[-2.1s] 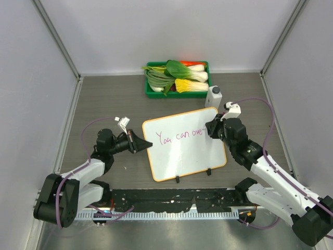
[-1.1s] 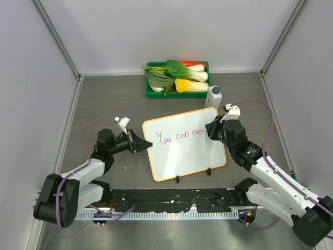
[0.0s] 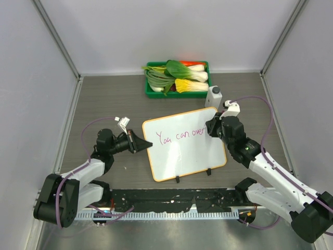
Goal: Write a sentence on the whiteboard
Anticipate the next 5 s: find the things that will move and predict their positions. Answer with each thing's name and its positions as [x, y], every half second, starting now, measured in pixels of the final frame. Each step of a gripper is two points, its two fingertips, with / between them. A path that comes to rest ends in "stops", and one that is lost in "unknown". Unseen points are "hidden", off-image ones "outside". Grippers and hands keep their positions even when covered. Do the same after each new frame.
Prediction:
magenta marker pen: [213, 120] [214, 121] [216, 121] [218, 120] [219, 120] [218, 120] [216, 121] [215, 123] [217, 123] stops

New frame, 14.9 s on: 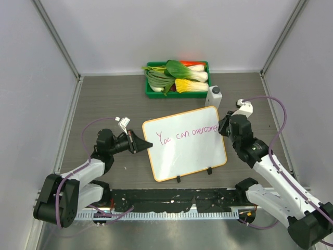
magenta marker pen: [225, 119] [229, 121] [225, 123] [221, 123] [219, 124] [219, 124] [217, 124] [207, 124] [191, 132] [178, 142] [171, 147]
robot's right gripper: [221, 122]/[223, 122] [223, 120]/[226, 120] [218, 125]/[220, 125] [214, 124]/[216, 124] [212, 125]/[214, 125] [212, 125]/[214, 125] [212, 125]/[214, 125] [205, 124]/[207, 124] [180, 135]/[182, 134] [169, 143]/[171, 142] [164, 147]/[166, 146]

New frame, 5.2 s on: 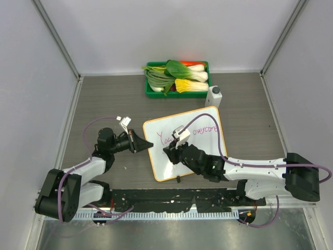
magenta marker pen: [170, 148] [170, 148] [173, 146] [174, 144] [172, 143] [172, 145] [173, 148] [175, 147] [177, 141] stops
robot's right gripper: [164, 149]/[166, 148] [164, 149]/[166, 148] [167, 147]/[169, 146] [169, 143]/[171, 142] [167, 145]/[169, 144] [166, 147]/[169, 146] [168, 150]/[170, 149] [171, 149]/[173, 148] [173, 139]/[176, 138] stops

